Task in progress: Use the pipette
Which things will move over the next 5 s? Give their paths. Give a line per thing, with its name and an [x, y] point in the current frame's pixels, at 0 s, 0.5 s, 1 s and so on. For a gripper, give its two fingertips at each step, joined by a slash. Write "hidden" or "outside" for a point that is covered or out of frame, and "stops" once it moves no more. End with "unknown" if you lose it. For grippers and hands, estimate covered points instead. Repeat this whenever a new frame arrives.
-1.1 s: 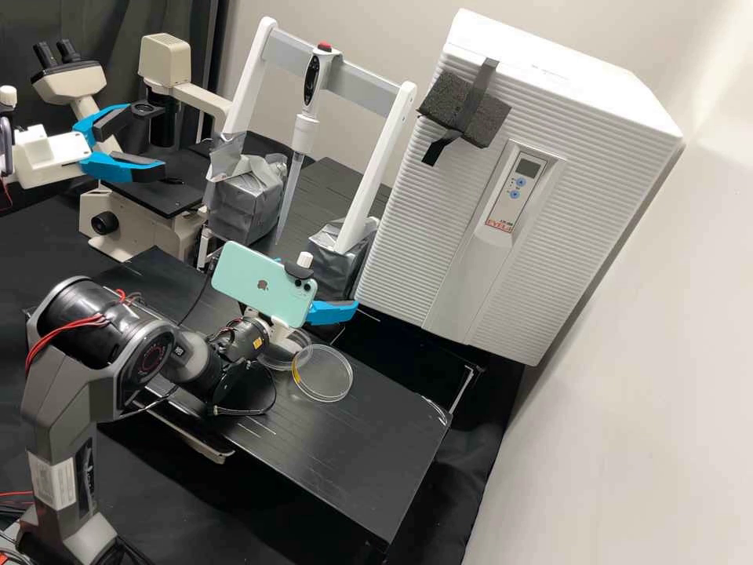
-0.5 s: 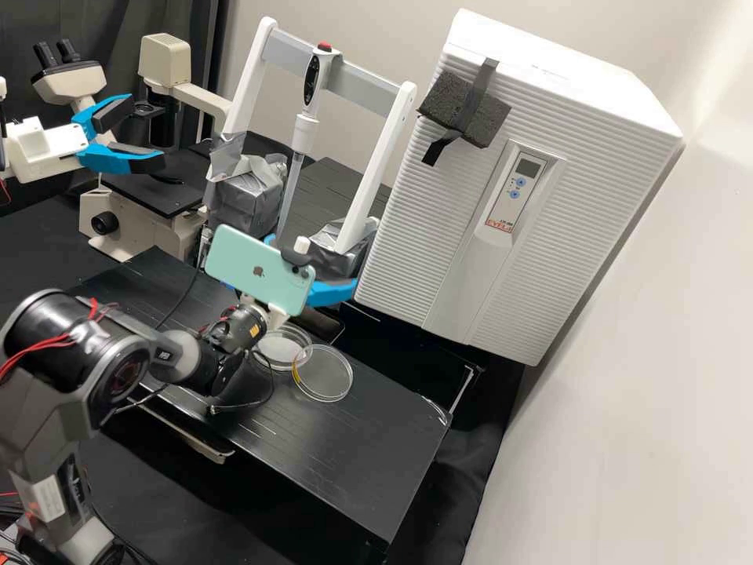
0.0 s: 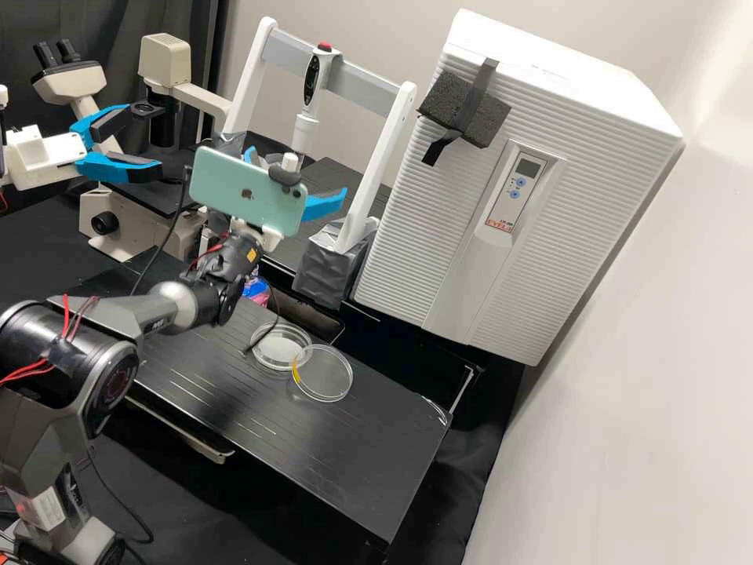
white pipette with red button: [305, 127] [305, 127] [305, 127] [305, 127] [305, 127] [305, 127] [305, 127] [307, 118] [308, 110] [308, 108] [293, 137]
robot's left gripper: [137, 166]/[113, 113] [137, 164]/[109, 112] [138, 166]/[110, 114] [138, 166]/[110, 114] [138, 166]/[110, 114] [138, 165]/[109, 114] [138, 165]/[108, 113] [138, 166]/[108, 114] [137, 166]/[107, 115] [141, 168]/[109, 119] [167, 220]/[135, 167]
robot's right gripper: [343, 192]/[254, 151] [355, 153]/[267, 119] [335, 140]/[309, 130] [337, 133]/[311, 122] [333, 130]/[307, 121] [330, 128]/[304, 118] [327, 127]/[300, 118] [325, 126]/[298, 116] [327, 109]/[300, 98] [329, 110]/[302, 96] [315, 137]/[289, 122]

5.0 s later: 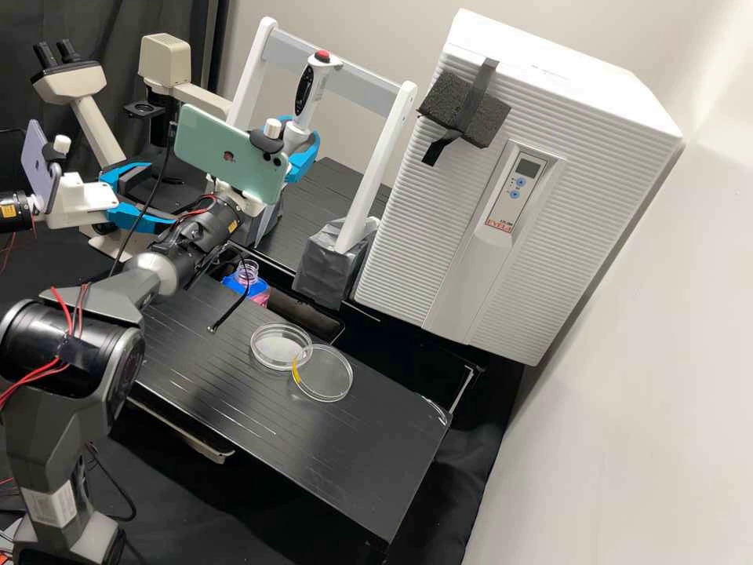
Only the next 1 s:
white pipette with red button: [293, 137] [277, 158] [279, 160]
robot's left gripper: [167, 219]/[135, 167] [160, 245]/[129, 191] [149, 275]/[124, 217]
robot's right gripper: [316, 137]/[289, 121] [297, 157]/[271, 143] [301, 158]/[275, 143]

